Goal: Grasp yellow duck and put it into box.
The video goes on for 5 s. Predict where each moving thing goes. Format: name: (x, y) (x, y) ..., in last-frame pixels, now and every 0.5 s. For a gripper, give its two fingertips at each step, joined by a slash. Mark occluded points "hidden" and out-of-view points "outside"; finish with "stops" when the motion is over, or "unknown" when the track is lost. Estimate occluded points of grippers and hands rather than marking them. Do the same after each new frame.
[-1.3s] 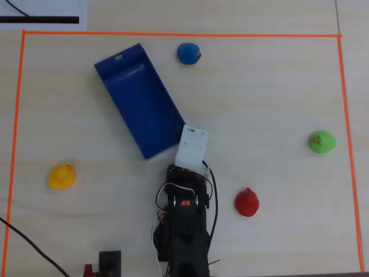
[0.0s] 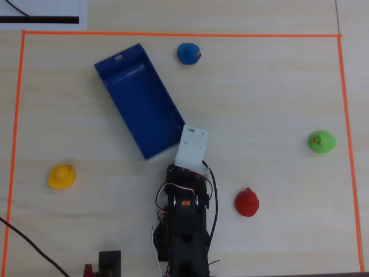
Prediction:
yellow rubber duck: (61, 177) (61, 177) (61, 177) (61, 177) (61, 177) hidden hidden hidden hidden (107, 104) (138, 102)
gripper: (184, 170)/(177, 168) (184, 170)/(177, 168) (184, 170)/(178, 168) (185, 170)/(185, 170) (138, 147)/(105, 144) (77, 171)/(41, 172) (81, 174)/(47, 175) (77, 177)/(46, 177) (72, 176)/(67, 176) (86, 152)/(81, 152) (170, 83)/(166, 81)

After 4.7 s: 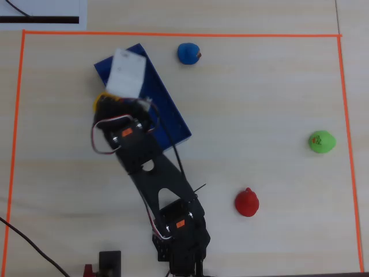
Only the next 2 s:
yellow rubber duck: (107, 104) (160, 100) hidden (146, 111) (146, 111)
gripper: (118, 100)/(114, 99) (164, 104)/(161, 102) (157, 121)/(148, 117) (160, 126)/(139, 120) (180, 165)/(180, 165)

